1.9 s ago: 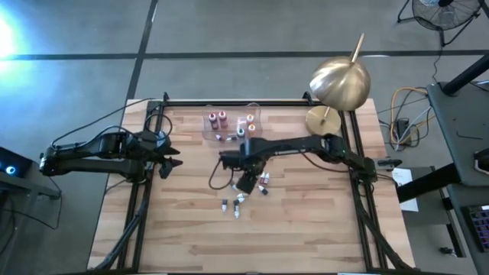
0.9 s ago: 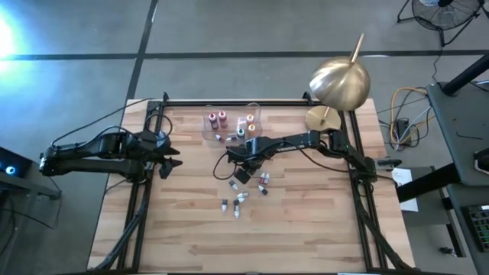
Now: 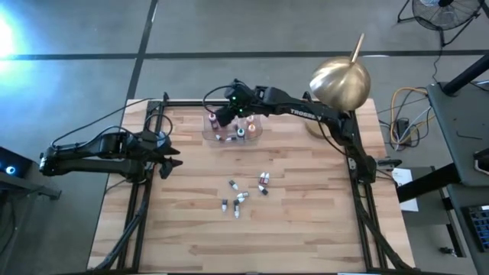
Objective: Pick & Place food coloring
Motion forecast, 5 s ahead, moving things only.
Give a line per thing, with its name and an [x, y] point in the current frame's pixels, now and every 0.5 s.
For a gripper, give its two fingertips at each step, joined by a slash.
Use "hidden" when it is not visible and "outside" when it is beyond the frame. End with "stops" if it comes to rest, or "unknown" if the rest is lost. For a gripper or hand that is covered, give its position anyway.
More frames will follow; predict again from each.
small dark food coloring bottle: [263, 189] [263, 189] [263, 189] hidden hidden hidden hidden [220, 130] stops
small red food coloring bottle: [262, 178] [262, 178] hidden hidden hidden [262, 178] [262, 178] hidden hidden hidden [232, 163]
robot's right gripper: [224, 113]/[231, 109] [263, 169]/[270, 160] [266, 197]/[272, 190] [263, 196]/[269, 189] [261, 195]/[266, 191] [234, 160]/[236, 158] [226, 116]/[232, 114] [250, 160]/[258, 152] [263, 181]/[273, 178] [264, 178]/[271, 176] [248, 161]/[250, 160]

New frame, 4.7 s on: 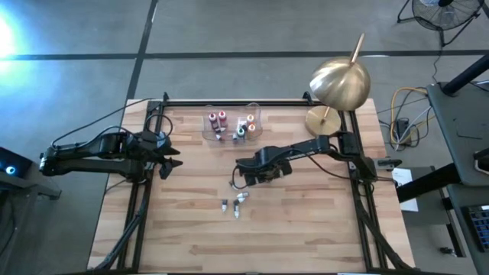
small red food coloring bottle: [267, 178] hidden hidden hidden [230, 122] [230, 122] hidden [230, 122] stops
robot's left gripper: [180, 154]/[183, 163] [180, 154]/[183, 163] [180, 155]/[183, 163] [185, 153]/[190, 160] [184, 140]/[191, 147] [166, 121]/[175, 125] [170, 128]/[178, 131] [160, 129]/[170, 129] [164, 126]/[174, 125] [166, 124]/[174, 119] [158, 127]/[164, 120]
robot's right gripper: [266, 177]/[269, 176] [239, 129]/[242, 128] [235, 112]/[243, 110] [231, 132]/[242, 125] [242, 139]/[253, 133] [242, 138]/[253, 132] [243, 136]/[253, 130] [244, 136]/[252, 128] [244, 136]/[249, 126] [244, 132]/[249, 122] [243, 131]/[248, 121]

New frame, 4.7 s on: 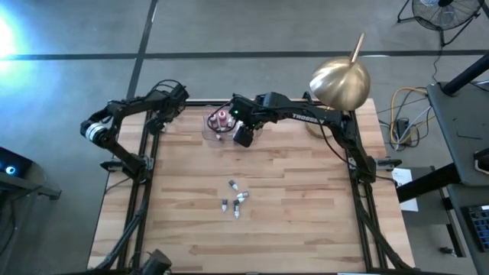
robot's left gripper: [163, 122]/[170, 116] [157, 131]/[163, 124] [156, 133]/[162, 126] [159, 134]/[166, 128] [161, 115]/[170, 111] [164, 122]/[172, 119] [164, 128]/[172, 123] [168, 127]/[175, 122] [168, 128]/[174, 123] [169, 128]/[171, 127] [183, 119]/[185, 118]

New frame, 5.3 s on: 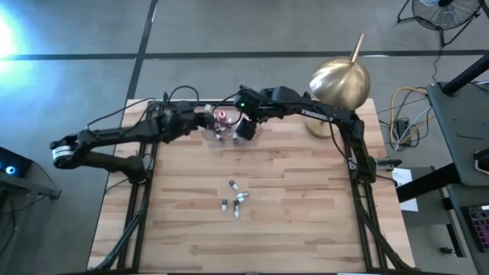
small white-capped food coloring bottle: [225, 205] [225, 205] [225, 205] hidden hidden hidden hidden hidden hidden [229, 137] [227, 137]
robot's left gripper: [206, 112]/[208, 112] [216, 118]/[222, 118] [222, 147]/[227, 152] [223, 186]/[228, 192] [222, 201]/[229, 206] [222, 206]/[230, 209] [224, 201]/[226, 202] [217, 149]/[219, 149] [218, 121]/[221, 121] [222, 137]/[228, 144] [240, 169]/[237, 179]
robot's right gripper: [246, 123]/[251, 114] [247, 117]/[253, 108] [251, 123]/[256, 114] [251, 131]/[255, 121] [254, 134]/[258, 123] [257, 136]/[260, 126] [255, 135]/[259, 125] [253, 116]/[258, 106] [257, 111]/[264, 102] [257, 112]/[264, 104] [263, 118]/[268, 109]

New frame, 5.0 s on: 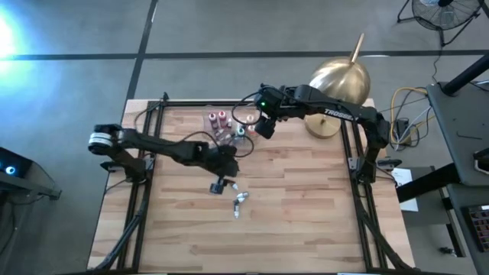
small white-capped food coloring bottle: [233, 185] [233, 185] hidden hidden hidden [231, 135] stops
robot's left gripper: [239, 171]/[237, 181] [240, 180]/[236, 189] [238, 182]/[237, 186] [233, 152]/[233, 154] [221, 119]/[224, 122] [217, 116]/[222, 123] [222, 146]/[225, 155] [212, 172]/[215, 181] [218, 184]/[218, 194] [218, 184]/[217, 195] [228, 196]/[228, 205]
robot's right gripper: [263, 119]/[269, 110] [268, 124]/[274, 115] [268, 124]/[274, 115] [268, 119]/[274, 109] [265, 113]/[272, 104] [265, 113]/[271, 103] [261, 121]/[265, 110] [254, 144]/[260, 134] [268, 177]/[276, 168] [278, 197]/[288, 190] [278, 201]/[287, 194]

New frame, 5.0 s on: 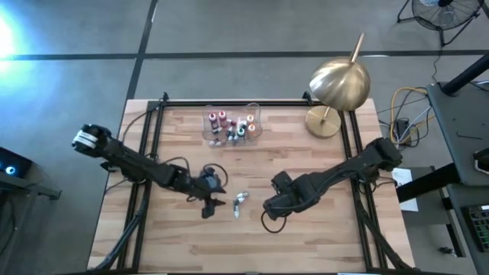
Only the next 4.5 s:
small white-labelled food coloring bottle: [243, 195] hidden hidden hidden hidden hidden hidden [226, 139] stops
robot's left gripper: [227, 194]/[227, 204] [247, 193]/[249, 202] [247, 191]/[250, 200] [249, 193]/[250, 194] [234, 151]/[235, 153] [224, 114]/[229, 119] [226, 157]/[227, 167] [238, 194]/[239, 203] [241, 195]/[242, 204] [239, 194]/[239, 196]
robot's right gripper: [278, 201]/[287, 194] [277, 206]/[281, 195] [276, 200]/[281, 190] [275, 196]/[281, 186] [273, 184]/[279, 176] [271, 183]/[278, 175] [271, 181]/[278, 172] [273, 180]/[279, 170] stops

